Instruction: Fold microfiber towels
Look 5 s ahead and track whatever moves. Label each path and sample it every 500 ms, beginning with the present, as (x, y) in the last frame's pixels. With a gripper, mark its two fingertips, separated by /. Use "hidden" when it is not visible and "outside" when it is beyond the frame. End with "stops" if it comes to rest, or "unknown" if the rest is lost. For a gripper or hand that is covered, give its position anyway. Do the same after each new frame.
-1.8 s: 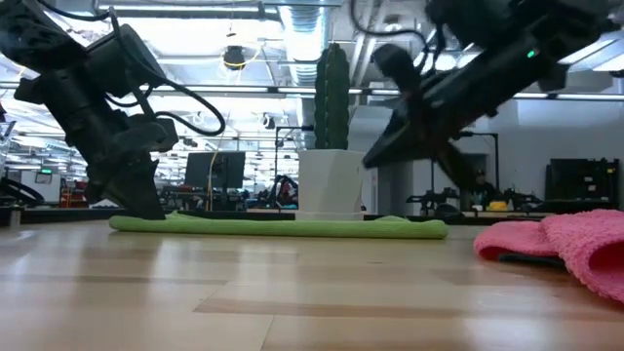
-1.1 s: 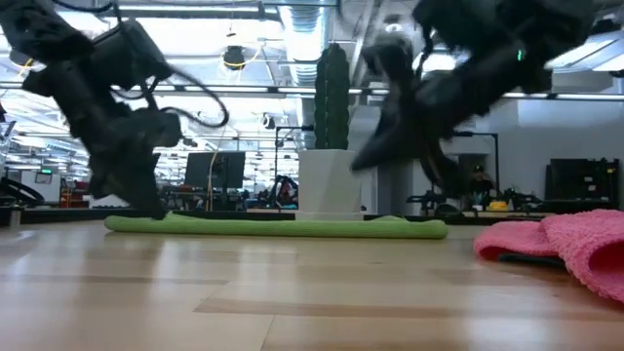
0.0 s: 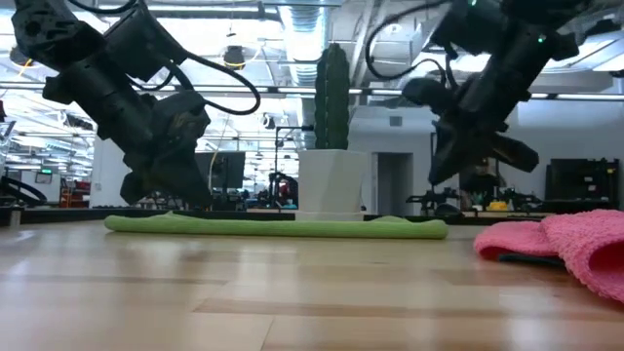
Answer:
green microfiber towel: (276, 227) (276, 227) (276, 227) (281, 227) (285, 227) (286, 227) (286, 227) (287, 227) (283, 216) (271, 218) (267, 218)
robot's left gripper: (211, 205)/(211, 205) (237, 175)/(237, 175) (283, 162)/(283, 162) (328, 209)/(328, 209) (324, 235)/(324, 235) (320, 213)/(320, 213) (317, 214)/(317, 214) (314, 238)/(314, 238) (313, 239)/(313, 239) (317, 237)/(317, 237) (302, 234)/(302, 234)
robot's right gripper: (430, 183)/(434, 185) (432, 218)/(459, 229) (430, 228)/(456, 238) (445, 239)/(458, 242) (446, 228)/(447, 229) (451, 225)/(454, 225) (450, 224)/(453, 225) (449, 222)/(451, 223) (375, 153)/(376, 154) (332, 176)/(334, 177) (315, 171)/(317, 172)

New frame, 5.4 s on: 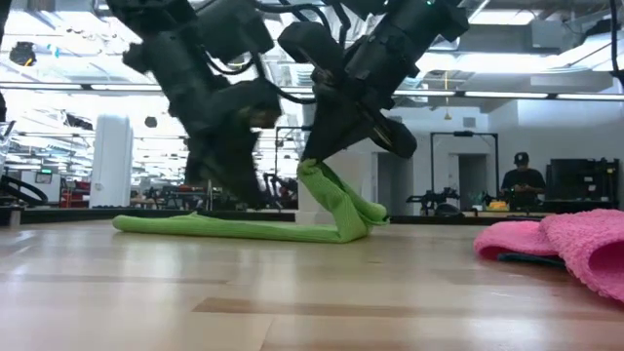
green microfiber towel: (263, 217) (261, 219) (259, 221) (257, 223) (253, 224) (253, 224) (253, 223) stops
robot's left gripper: (255, 208)/(255, 208) (231, 213)/(231, 213) (194, 195)/(194, 195) (174, 201)/(174, 201) (170, 197)/(170, 197) (248, 152)/(248, 152) (240, 159)/(240, 159) (218, 167)/(218, 167) (215, 163)/(215, 163) (214, 164)/(214, 164) (221, 160)/(221, 160)
robot's right gripper: (305, 163)/(307, 165) (292, 188)/(295, 190) (285, 185)/(289, 188) (276, 180)/(285, 188) (276, 156)/(295, 175) (403, 166)/(420, 169) (349, 200)/(367, 204) (296, 150)/(310, 161) (378, 193)/(387, 194) (378, 201)/(387, 203) (335, 216)/(347, 218)

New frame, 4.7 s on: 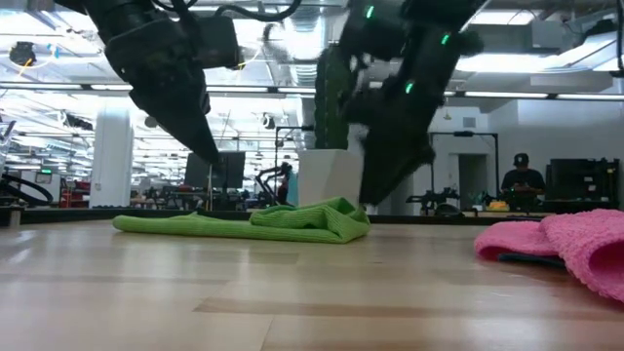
green microfiber towel: (253, 223) (247, 221) (242, 221) (239, 224) (239, 224) (239, 222) (239, 219) (233, 220) (229, 223) stops
robot's left gripper: (218, 161)/(218, 161) (223, 158)/(223, 158) (224, 158)/(224, 157) (196, 170)/(196, 170) (171, 208)/(171, 208) (197, 175)/(197, 175) (207, 189)/(207, 189) (215, 186)/(215, 186) (229, 175)/(229, 175) (276, 145)/(276, 145) (264, 225)/(264, 225)
robot's right gripper: (365, 205)/(374, 206) (312, 190)/(325, 194) (272, 150)/(286, 161) (292, 164)/(305, 173) (281, 195)/(294, 195) (284, 221)/(295, 218) (284, 198)/(285, 198) (269, 203)/(272, 203) (258, 181)/(269, 189) (305, 179)/(315, 183) (309, 240)/(319, 240)

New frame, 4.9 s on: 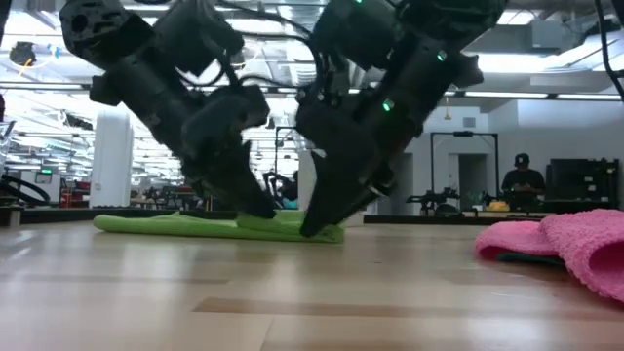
robot's left gripper: (271, 219)/(271, 219) (262, 226)/(262, 226) (281, 146)/(281, 146) (276, 176)/(276, 176) (283, 202)/(283, 202) (271, 222)/(271, 222) (271, 224)/(271, 224) (275, 173)/(275, 173) (287, 206)/(287, 206) (278, 217)/(278, 217) (283, 174)/(283, 174)
robot's right gripper: (304, 234)/(315, 234) (300, 169)/(310, 174) (295, 226)/(305, 225) (296, 163)/(306, 165) (311, 197)/(322, 198) (341, 228)/(351, 226) (318, 218)/(329, 218) (337, 260)/(347, 257) stops

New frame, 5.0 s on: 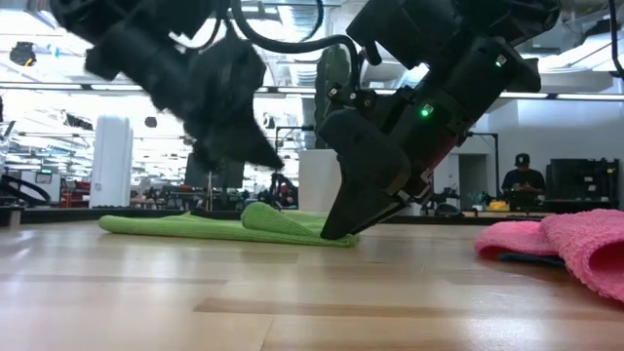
green microfiber towel: (236, 227) (236, 229) (239, 229) (239, 229) (239, 229) (239, 229) (241, 229) (250, 228) (253, 226) (256, 219) (265, 205)
robot's left gripper: (283, 174)/(283, 174) (259, 236)/(259, 236) (260, 236)/(260, 236) (270, 162)/(270, 162) (151, 186)/(151, 186) (115, 211)/(120, 208) (110, 236)/(115, 236) (130, 218)/(131, 217) (147, 201)/(147, 201) (178, 158)/(178, 158) (228, 145)/(228, 145)
robot's right gripper: (338, 261)/(347, 257) (336, 259)/(346, 256) (324, 159)/(334, 160) (338, 234)/(347, 232) (313, 159)/(323, 166) (317, 153)/(327, 162) (312, 148)/(323, 158) (295, 153)/(305, 162) (273, 204)/(275, 205) (270, 202)/(272, 203) (319, 89)/(321, 91)

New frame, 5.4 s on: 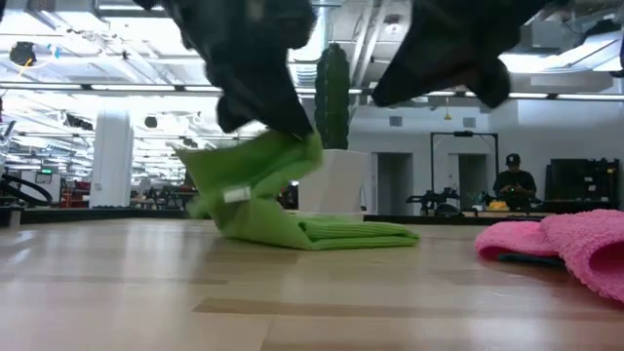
green microfiber towel: (286, 200) (316, 196) (326, 205) (332, 215) stops
robot's left gripper: (309, 138)/(309, 138) (371, 136)/(371, 136) (383, 168)/(384, 168) (404, 186)/(404, 185) (399, 189)/(407, 181) (296, 80)/(292, 60) (277, 108)/(258, 108) (278, 190)/(260, 204) (297, 198)/(281, 214) (296, 204)/(289, 212) (292, 209)/(289, 211)
robot's right gripper: (376, 100)/(378, 103) (433, 100)/(435, 103) (453, 102)/(455, 106) (453, 103)/(456, 107) (455, 104)/(461, 114) (451, 99)/(461, 116) (452, 100)/(462, 117) (457, 103)/(466, 119) stops

